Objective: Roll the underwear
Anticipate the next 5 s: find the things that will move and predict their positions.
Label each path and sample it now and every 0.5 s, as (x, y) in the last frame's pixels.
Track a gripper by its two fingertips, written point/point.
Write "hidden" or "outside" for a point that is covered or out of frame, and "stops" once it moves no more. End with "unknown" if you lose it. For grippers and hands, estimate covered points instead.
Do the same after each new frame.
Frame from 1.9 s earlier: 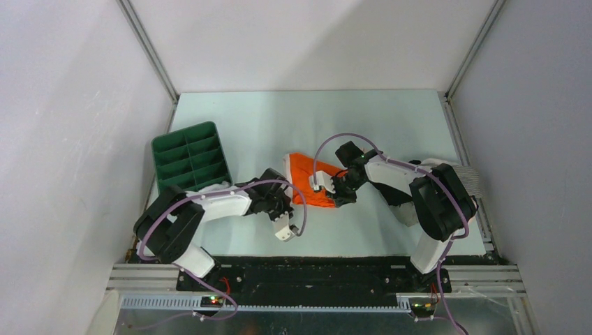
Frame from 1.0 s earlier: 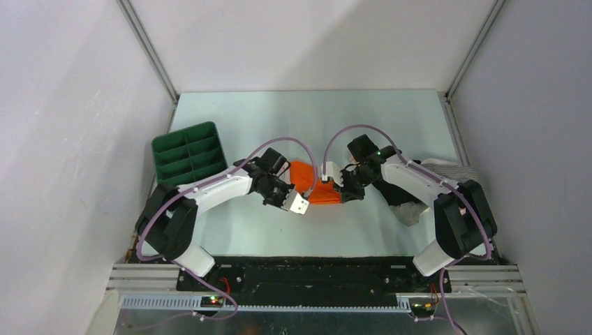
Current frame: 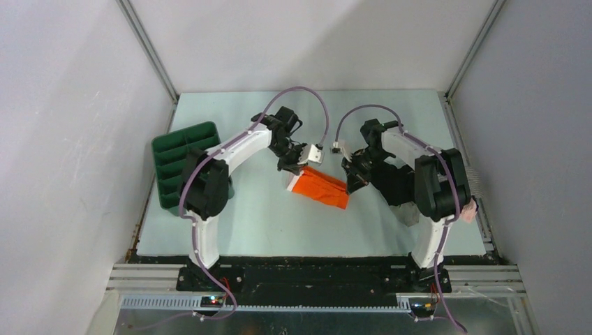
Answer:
orange underwear with white waistband: (318, 187) (319, 181) (320, 178) (322, 176) (323, 175) (323, 175) (324, 176) (312, 190) stops
robot's left gripper: (299, 174)/(299, 174) (299, 166)/(299, 166) (303, 160)/(303, 160) (308, 153)/(308, 153) (278, 109)/(295, 114) (276, 167)/(291, 165) (276, 164)/(290, 162) (285, 172)/(298, 172) (286, 203)/(299, 201) (298, 207)/(304, 206) (292, 211)/(303, 208)
robot's right gripper: (347, 192)/(347, 192) (347, 184)/(347, 184) (347, 185)/(347, 185) (349, 184)/(349, 184) (355, 155)/(368, 147) (331, 174)/(339, 168) (337, 186)/(340, 185) (320, 203)/(322, 203) (317, 207)/(330, 208) (315, 215)/(323, 216) (321, 221)/(323, 222)

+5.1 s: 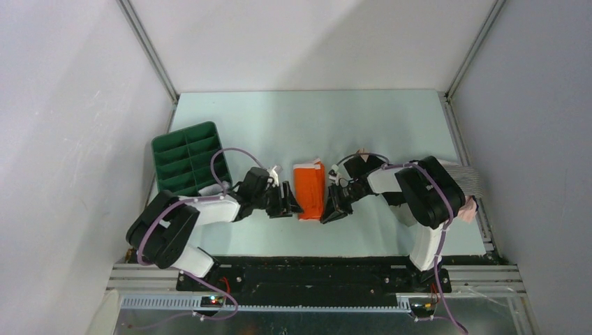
orange underwear with white waistband: (309, 192) (310, 191) (312, 188) (314, 185) (314, 183) (314, 182) (312, 179) (310, 179) (308, 183) (306, 189) (306, 193)
robot's left gripper: (293, 214)/(303, 211) (302, 213)/(307, 211) (305, 209)/(305, 209) (309, 204)/(309, 204) (309, 205)/(309, 205) (309, 202)/(309, 202) (306, 200)/(306, 200) (305, 200)/(305, 200) (281, 188)/(297, 189) (295, 202)/(300, 226) (309, 205)/(310, 219)
robot's right gripper: (321, 221)/(322, 221) (320, 221)/(321, 221) (326, 213)/(332, 211) (320, 221)/(323, 202) (311, 217)/(314, 199) (308, 215)/(310, 201) (312, 208)/(312, 199) (314, 201)/(314, 201) (315, 206)/(315, 206) (316, 210)/(316, 210) (314, 215)/(314, 215)

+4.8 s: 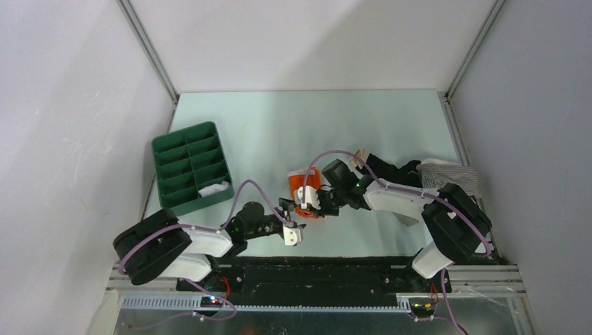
robot's left gripper: (305, 202)/(307, 223) (310, 207)/(310, 222) (307, 211)/(307, 219) (307, 214)/(307, 216) (309, 214)/(309, 214) (311, 213)/(311, 213) (309, 211)/(309, 211) (306, 207)/(306, 207) (303, 213)/(303, 213) (304, 219)/(304, 219) (302, 217)/(305, 223)
robot's right gripper: (314, 214)/(314, 214) (313, 215)/(313, 215) (314, 215)/(314, 215) (314, 216)/(314, 215) (320, 211)/(324, 185) (322, 225)/(321, 203) (316, 224)/(313, 205) (314, 217)/(314, 205) (313, 214)/(313, 214) stops

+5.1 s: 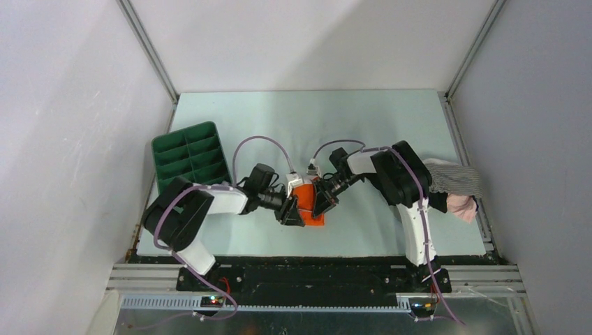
robot's left gripper: (302, 217)/(304, 223) (295, 203)/(299, 220) (297, 208)/(296, 222) (297, 213)/(295, 217) (299, 214)/(299, 214) (307, 212)/(307, 212) (306, 222)/(306, 222) (305, 222)/(305, 222) (305, 221)/(305, 221) (290, 190)/(297, 197) (292, 195)/(296, 211)
robot's right gripper: (313, 217)/(313, 217) (309, 216)/(309, 216) (309, 215)/(309, 215) (309, 215)/(309, 215) (309, 213)/(310, 214) (326, 195)/(336, 172) (319, 217)/(320, 194) (317, 222)/(313, 206) (314, 226)/(311, 216) (310, 219)/(310, 217) (313, 211)/(314, 211)

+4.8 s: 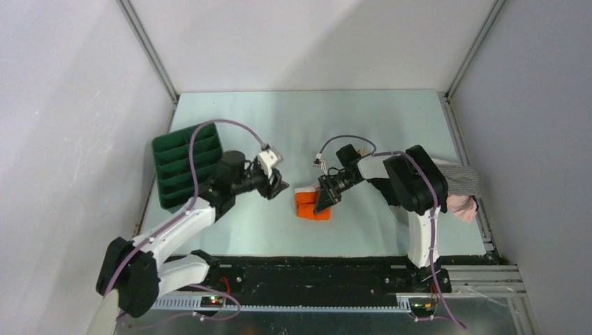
orange underwear with white waistband: (313, 204) (312, 203) (312, 203) (312, 202) (318, 197) (322, 195) (321, 195) (319, 197) (317, 202) (320, 201) (324, 199)
robot's left gripper: (281, 173)/(289, 185) (305, 209)/(302, 224) (308, 206)/(305, 217) (308, 205)/(306, 211) (308, 210)/(308, 210) (315, 204)/(315, 204) (315, 205)/(315, 205) (315, 207)/(315, 207) (308, 206)/(308, 206) (302, 193)/(306, 198) (314, 196)/(312, 212)
robot's right gripper: (314, 212)/(315, 212) (313, 209)/(314, 209) (313, 209)/(314, 209) (313, 208)/(314, 209) (310, 201)/(315, 207) (354, 166)/(369, 152) (333, 224)/(333, 202) (323, 219)/(323, 201) (316, 203)/(316, 203) (327, 199)/(327, 199) (325, 196)/(325, 196)

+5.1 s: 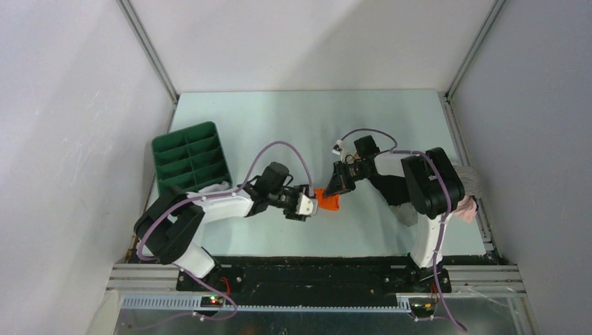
orange underwear with white waistband: (324, 199) (324, 199) (326, 199) (326, 198) hidden hidden (329, 192) (315, 192) (260, 181) (216, 170) (209, 170)
robot's left gripper: (314, 198)/(311, 214) (323, 195)/(318, 210) (326, 192)/(321, 203) (321, 191)/(317, 197) (326, 187)/(322, 192) (325, 193)/(324, 199) (328, 192)/(328, 199) (314, 192)/(315, 197) (260, 168)/(262, 174) (210, 162)/(213, 168) (204, 165)/(207, 170)
robot's right gripper: (325, 197)/(325, 197) (324, 197)/(324, 197) (325, 197)/(325, 197) (322, 189)/(331, 197) (363, 147)/(378, 147) (387, 171)/(408, 158) (375, 192)/(394, 177) (370, 180)/(389, 167) (368, 171)/(387, 160) (364, 165)/(383, 155) (365, 161)/(384, 151)

